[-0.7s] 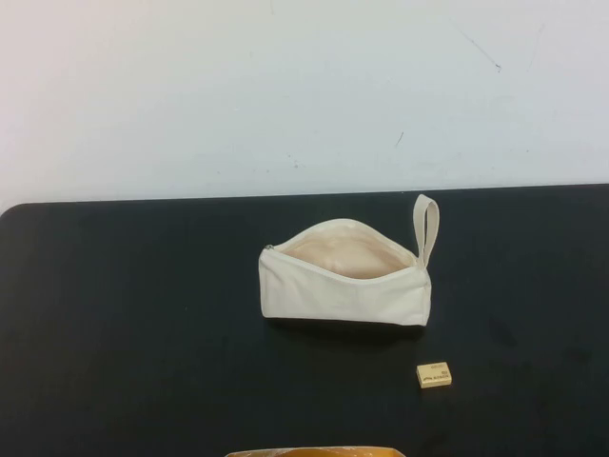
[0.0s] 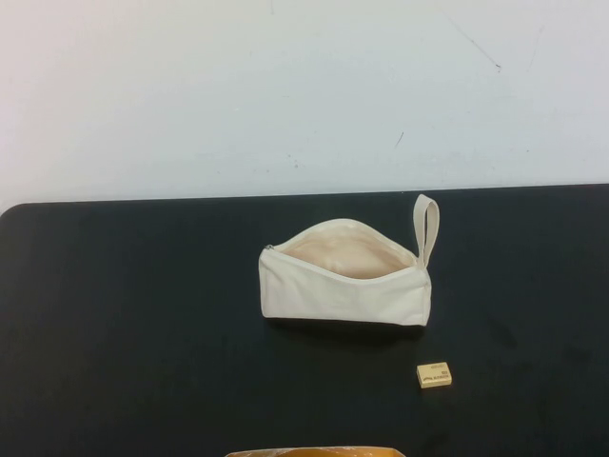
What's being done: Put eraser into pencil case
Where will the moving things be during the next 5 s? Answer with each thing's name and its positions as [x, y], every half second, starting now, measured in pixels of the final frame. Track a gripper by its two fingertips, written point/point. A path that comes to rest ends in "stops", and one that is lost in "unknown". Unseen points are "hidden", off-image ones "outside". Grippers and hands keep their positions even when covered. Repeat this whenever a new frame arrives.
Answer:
robot's right gripper: outside outside outside outside outside [570, 357]/[570, 357] [445, 381]/[479, 365] [409, 378]/[453, 360] [418, 371]/[462, 354] [429, 377]/[453, 367] [424, 259]/[451, 248]

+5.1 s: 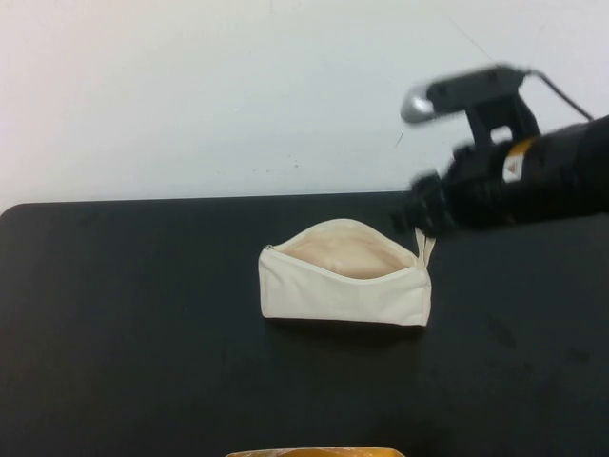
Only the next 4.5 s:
robot's right gripper: [402, 210]/[429, 200] [354, 224]/[378, 215] [349, 243]/[382, 230] [409, 129]/[410, 129] outside outside outside outside outside outside

